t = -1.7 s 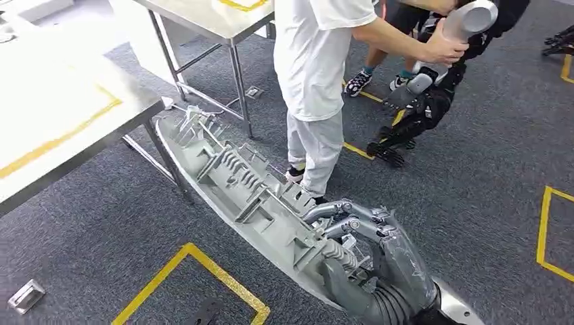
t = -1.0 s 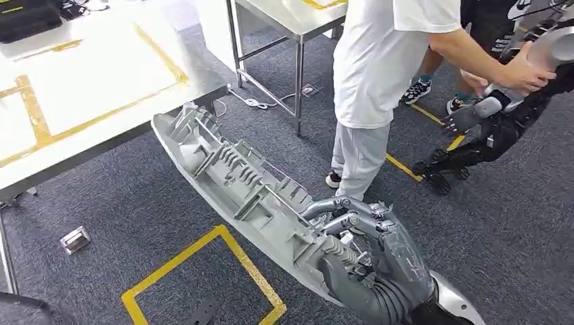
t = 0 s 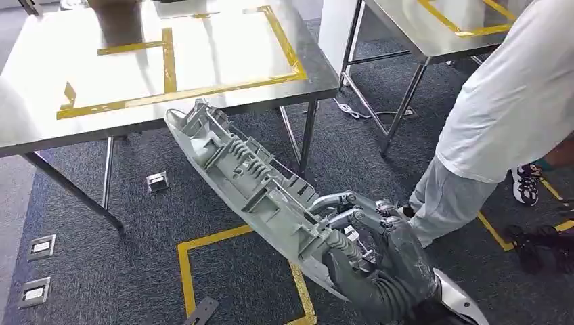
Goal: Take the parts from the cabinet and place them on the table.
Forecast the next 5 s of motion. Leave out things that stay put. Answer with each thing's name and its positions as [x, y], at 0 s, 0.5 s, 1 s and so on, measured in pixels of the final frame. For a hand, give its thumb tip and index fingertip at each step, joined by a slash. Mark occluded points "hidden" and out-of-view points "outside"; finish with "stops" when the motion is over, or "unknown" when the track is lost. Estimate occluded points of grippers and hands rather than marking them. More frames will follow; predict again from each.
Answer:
silver plastic hubcap: [266, 199] [266, 199] [267, 199] [268, 199] [270, 198] [270, 198] [270, 194] [279, 182] [281, 181] stops
right robot hand: [330, 251]/[306, 212] [329, 250]/[306, 210] [330, 249]/[307, 209] [333, 248]/[308, 209] [334, 248]/[309, 208] [334, 247]/[309, 207] [336, 243]/[311, 204] [348, 234]/[324, 194] [348, 232]/[323, 192] stops

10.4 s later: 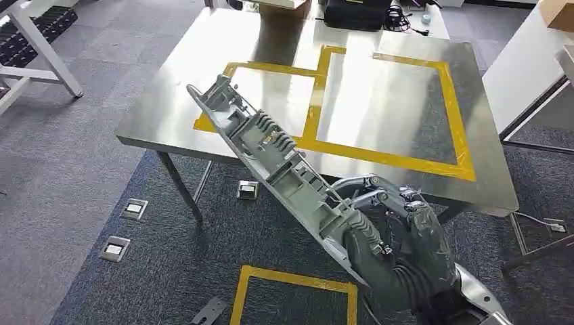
silver plastic hubcap: [286, 180] [284, 177] [284, 177] [288, 178] [287, 176] [291, 173] stops
right robot hand: [352, 232]/[326, 191] [347, 227]/[324, 188] [350, 227]/[326, 188] [351, 226]/[328, 187] [351, 225]/[327, 186] [352, 225]/[330, 185] [354, 224]/[331, 184] [353, 222]/[330, 182] stops

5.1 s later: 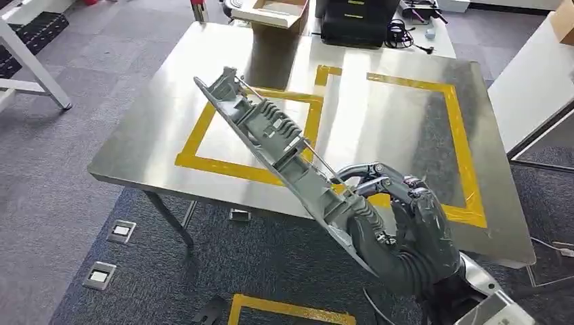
silver plastic hubcap: [291, 170] [292, 167] [300, 162] [329, 156] [359, 151] [376, 156] [377, 166] stops
right robot hand: [354, 218]/[330, 180] [352, 215]/[330, 177] [342, 178]/[323, 153] [349, 176]/[344, 153] [357, 175]/[365, 153] [363, 177]/[377, 157] [366, 179]/[377, 158] [385, 167]/[387, 141] [458, 136]/[423, 93] [537, 184]/[474, 100] [537, 217]/[469, 119]

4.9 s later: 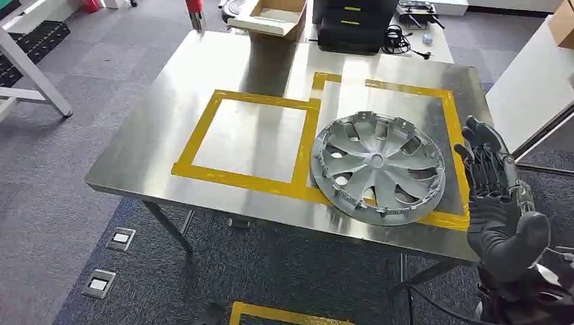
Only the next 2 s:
silver plastic hubcap: [378, 168] [376, 157] [375, 147] [376, 134] [380, 120]
right robot hand: [537, 216]/[470, 118] [534, 219]/[467, 122] [531, 222]/[465, 125] [526, 225]/[462, 128] [521, 228]/[461, 131]

